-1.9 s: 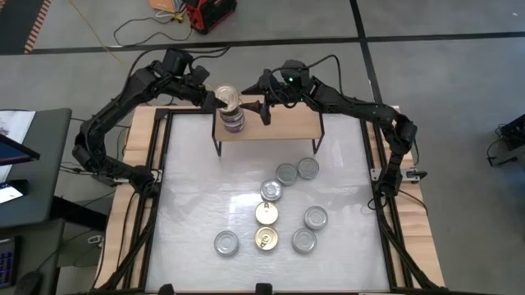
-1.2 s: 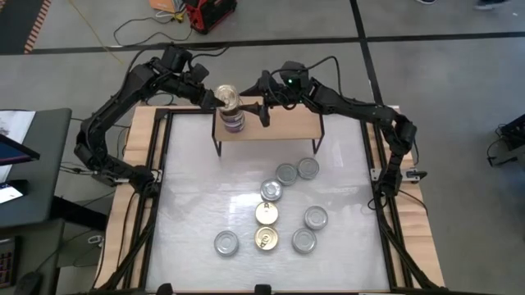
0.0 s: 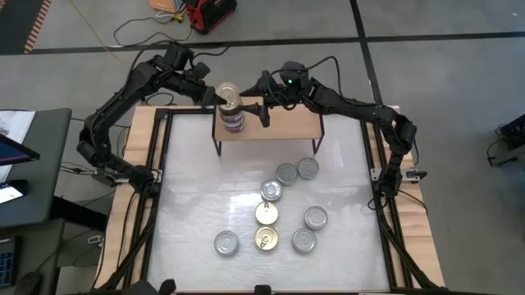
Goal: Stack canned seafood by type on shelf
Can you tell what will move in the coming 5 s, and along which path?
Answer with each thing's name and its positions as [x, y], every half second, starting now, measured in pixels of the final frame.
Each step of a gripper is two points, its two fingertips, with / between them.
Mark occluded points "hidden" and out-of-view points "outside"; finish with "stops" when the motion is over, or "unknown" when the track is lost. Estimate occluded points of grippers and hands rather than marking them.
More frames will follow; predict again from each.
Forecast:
robot's left gripper: [221, 100]/[226, 104] [222, 103]/[227, 105] [222, 102]/[226, 105] [222, 102]/[226, 104] [221, 101]/[226, 104] [210, 90]/[216, 98] [210, 99]/[214, 114] [223, 139]/[226, 153] [232, 166]/[235, 180] [250, 190]/[250, 205] [248, 192]/[247, 207]
robot's right gripper: [239, 108]/[240, 94] [240, 106]/[241, 91] [241, 93]/[243, 78] [232, 92]/[233, 79] [233, 99]/[233, 87] [238, 93]/[238, 81] [252, 109]/[252, 97] [272, 137]/[273, 123] [273, 174]/[275, 160] [278, 206]/[282, 192] [266, 207]/[273, 194]

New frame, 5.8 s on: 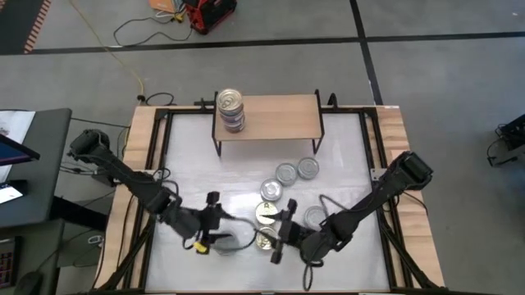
silver seafood can: [226, 243] [226, 243] [226, 243] [227, 244] [228, 246] [228, 245] [231, 238] [231, 221] [235, 211] [237, 205] [237, 206]
robot's left gripper: [234, 220]/[231, 235] [220, 226]/[218, 240] [219, 219]/[220, 231] [223, 224]/[225, 233] [222, 235]/[222, 235] [224, 230]/[224, 230] [227, 225]/[227, 225] [227, 218]/[227, 218] [227, 216]/[227, 216] [228, 197]/[228, 198] [232, 192]/[235, 204]
robot's right gripper: [254, 229]/[259, 215] [246, 244]/[250, 229] [245, 245]/[248, 230] [245, 246]/[248, 231] [243, 248]/[246, 233] [243, 254]/[244, 237] [244, 260]/[240, 240] [251, 259]/[247, 241] [244, 240]/[242, 222] [253, 228]/[252, 211] [273, 204]/[274, 187]

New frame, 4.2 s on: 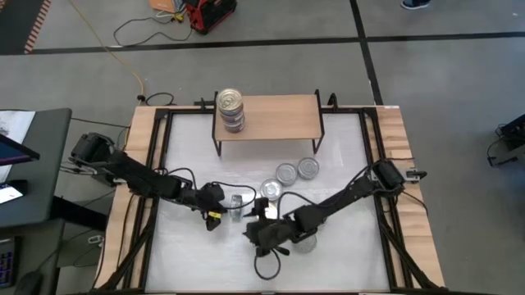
silver seafood can: [236, 207] [237, 204] [236, 206] [236, 212] [235, 213] [235, 211] [235, 208] [246, 188] [261, 162] [278, 136] [290, 131]
robot's left gripper: [227, 212]/[227, 212] [228, 193]/[229, 196] [235, 195]/[240, 207] [234, 197]/[245, 209] [226, 210]/[240, 220] [229, 209]/[244, 216] [228, 208]/[234, 213] [237, 194]/[240, 200] [255, 159]/[256, 164] [278, 131]/[279, 137] [286, 130]/[285, 135]
robot's right gripper: [244, 234]/[243, 216] [261, 218]/[261, 201] [274, 203]/[275, 186] [279, 206]/[278, 189] [284, 215]/[282, 198] [289, 228]/[285, 211] [296, 226]/[293, 208] [309, 197]/[310, 177] [314, 183]/[319, 164] [322, 174]/[329, 156] [326, 179]/[333, 159]

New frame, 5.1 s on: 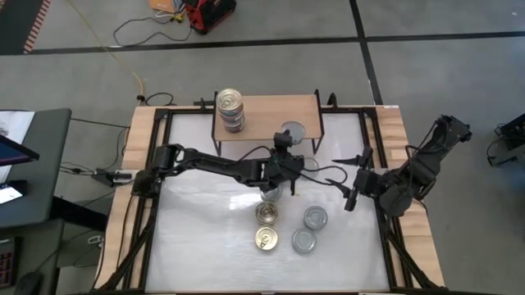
silver seafood can: [293, 132] [291, 131] [289, 131] [287, 130] [286, 129] [285, 129] [284, 129] [284, 129] [284, 125] stops
robot's left gripper: [288, 129]/[287, 134] [282, 122]/[281, 127] [285, 128]/[284, 135] [286, 127]/[283, 136] [281, 127]/[277, 137] [279, 125]/[277, 136] [277, 133]/[275, 144] [288, 129]/[286, 141] [284, 122]/[283, 134] [285, 130]/[283, 142] [274, 172]/[272, 184]
robot's right gripper: [326, 179]/[333, 160] [330, 184]/[336, 164] [330, 184]/[337, 164] [330, 184]/[337, 164] [330, 184]/[336, 164] [329, 184]/[336, 165] [329, 185]/[335, 165] [328, 184]/[335, 164] [328, 184]/[335, 165] [328, 184]/[335, 165] [334, 191]/[339, 172]

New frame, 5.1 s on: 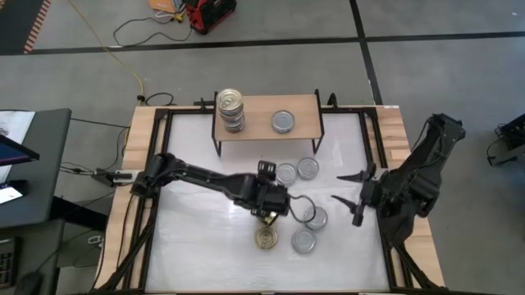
gold-lidded seafood can: [266, 238] hidden [266, 238] [258, 233] [249, 230] stops
robot's left gripper: [271, 177]/[269, 190] [267, 213]/[266, 228] [268, 234]/[270, 248] [250, 227]/[253, 239] [237, 225]/[241, 235] [252, 214]/[254, 222] [278, 245]/[274, 254] [269, 239]/[266, 247] [245, 210]/[248, 216] [244, 214]/[246, 220] [244, 219]/[245, 225]
robot's right gripper: [332, 195]/[337, 176] [325, 201]/[332, 182] [322, 209]/[328, 190] [301, 227]/[304, 207] [294, 231]/[298, 211] [302, 234]/[304, 212] [320, 228]/[324, 207] [320, 225]/[325, 204] [315, 217]/[321, 197] stops

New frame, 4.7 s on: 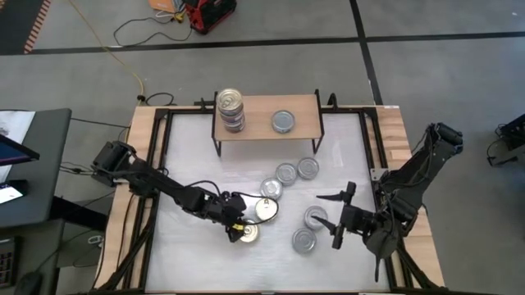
gold-lidded seafood can: [248, 231] [247, 227] [247, 223] [247, 219] [246, 218] [245, 218] [247, 218] stops
robot's left gripper: [244, 216]/[246, 223] [243, 221]/[244, 222] [241, 216]/[241, 216] [240, 211]/[240, 211] [238, 195]/[238, 195] [242, 208]/[243, 219] [243, 214]/[248, 228] [241, 212]/[247, 226] stops
robot's right gripper: [312, 216]/[317, 196] [311, 217]/[316, 197] [281, 238]/[280, 218] [265, 246]/[261, 228] [263, 241]/[260, 223] [283, 227]/[281, 208] [292, 228]/[292, 208] stops

